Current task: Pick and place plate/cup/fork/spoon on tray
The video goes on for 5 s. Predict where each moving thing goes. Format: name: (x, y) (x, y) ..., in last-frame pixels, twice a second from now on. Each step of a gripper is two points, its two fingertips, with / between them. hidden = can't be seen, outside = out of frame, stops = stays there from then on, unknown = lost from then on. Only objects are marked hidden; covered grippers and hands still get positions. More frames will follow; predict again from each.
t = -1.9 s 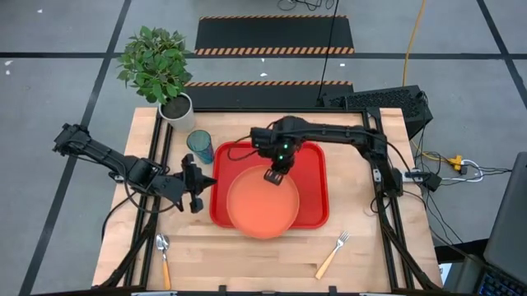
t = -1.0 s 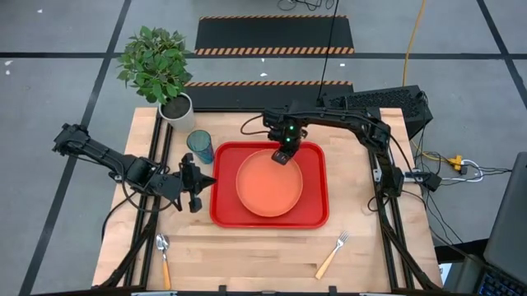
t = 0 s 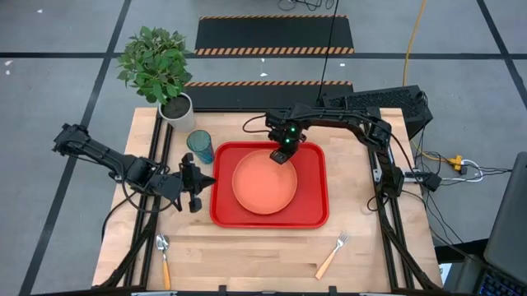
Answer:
robot's left gripper: (217, 180)/(217, 181) (217, 180)/(217, 181) (217, 180)/(217, 181) (217, 180)/(217, 182) (217, 176)/(217, 177) (210, 165)/(210, 167) (189, 156)/(189, 158) (187, 145)/(189, 154) (194, 143)/(195, 152) (198, 144)/(199, 153) (197, 148)/(198, 156)
robot's right gripper: (284, 162)/(284, 161) (283, 163)/(285, 162) (293, 166)/(295, 164) (297, 146)/(299, 144) (282, 154)/(284, 150) (292, 162)/(293, 158) (292, 150)/(294, 145) (302, 135)/(305, 128) stops

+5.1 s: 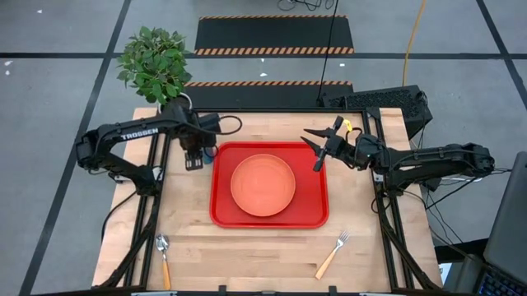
translucent blue cup: (201, 146) (199, 143) (195, 138) (196, 135) (204, 134) (211, 139) (216, 143) (221, 146) (224, 148) stops
robot's left gripper: (196, 148)/(197, 155) (194, 148)/(194, 148) (188, 148)/(188, 148) (194, 142)/(194, 142) (210, 142)/(210, 142) (217, 150)/(217, 150) (221, 150)/(221, 150) (223, 155)/(223, 155) (227, 155)/(227, 155) stops

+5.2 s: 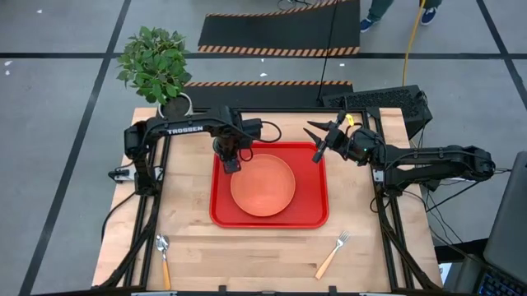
black mat with striped edges: (282, 31) (344, 23) (394, 16) hidden hidden hidden hidden hidden hidden hidden hidden
robot's left gripper: (227, 156)/(227, 158) (225, 151)/(227, 159) (222, 146)/(225, 155) (213, 127)/(218, 136) (215, 140)/(219, 150) (213, 135)/(217, 146) (213, 142)/(217, 152) (216, 146)/(220, 156) stops
robot's right gripper: (304, 127)/(308, 121) (304, 127)/(308, 121) (304, 127)/(308, 121) (305, 123)/(309, 118) (301, 131)/(305, 126) (290, 144)/(293, 139) (287, 149)/(287, 149) (288, 156)/(288, 156) (285, 160)/(285, 160) (286, 163)/(286, 163) (283, 165)/(283, 165)

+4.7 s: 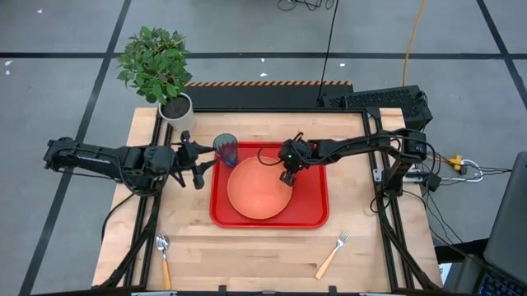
robot's left gripper: (217, 149)/(220, 159) (217, 149)/(220, 159) (217, 149)/(220, 159) (216, 149)/(220, 159) (217, 148)/(220, 158) (219, 169)/(219, 180) (218, 181)/(218, 192) (216, 187)/(216, 198) stops
robot's right gripper: (283, 165)/(283, 165) (283, 167)/(283, 167) (282, 167)/(282, 167) (290, 161)/(290, 161) (315, 187)/(315, 186) (330, 234)/(330, 234) (330, 251)/(328, 247) (338, 257)/(334, 250) (337, 256)/(333, 249) (337, 254)/(334, 249) (336, 251)/(335, 251)

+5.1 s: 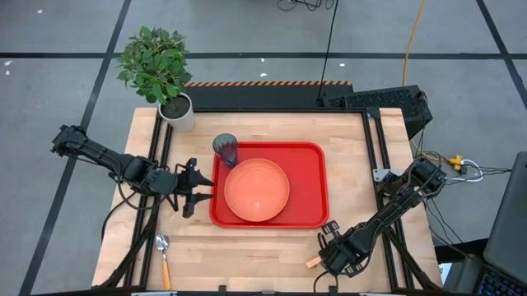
fork with wooden handle: (331, 252) (331, 248) (321, 221) (313, 213) (304, 204) (296, 196) (295, 191) stops
robot's left gripper: (217, 185)/(216, 196) (217, 185)/(216, 195) (217, 183)/(217, 194) (219, 184)/(219, 195) (219, 184)/(219, 195) (214, 179)/(214, 190) (212, 177)/(211, 188) (208, 174)/(208, 185) stops
robot's right gripper: (337, 251)/(336, 251) (336, 243)/(336, 243) (325, 218)/(325, 218) (308, 197)/(308, 197) (304, 187)/(304, 187) (297, 189)/(296, 189) (295, 181)/(294, 181) (297, 182)/(296, 182) stops

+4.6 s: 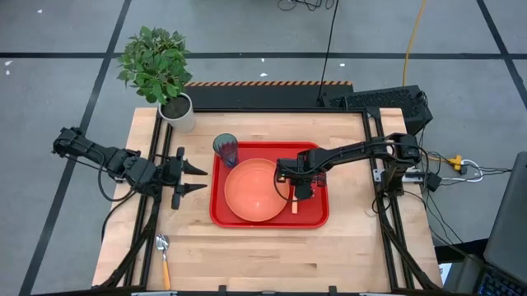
robot's left gripper: (208, 174)/(208, 185) (208, 174)/(208, 185) (208, 174)/(208, 185) (208, 174)/(208, 185) (208, 174)/(208, 185) (207, 174)/(206, 184) (207, 176)/(209, 184) (198, 206)/(204, 211) (173, 241)/(182, 243) (175, 258)/(185, 260) (162, 263)/(173, 266)
robot's right gripper: (295, 183)/(295, 183) (297, 185)/(296, 185) (296, 184)/(296, 184) (298, 184)/(294, 184) (299, 181)/(295, 180) (289, 166)/(286, 163) (297, 144)/(300, 140) (314, 150)/(316, 146) (314, 174)/(316, 170) stops

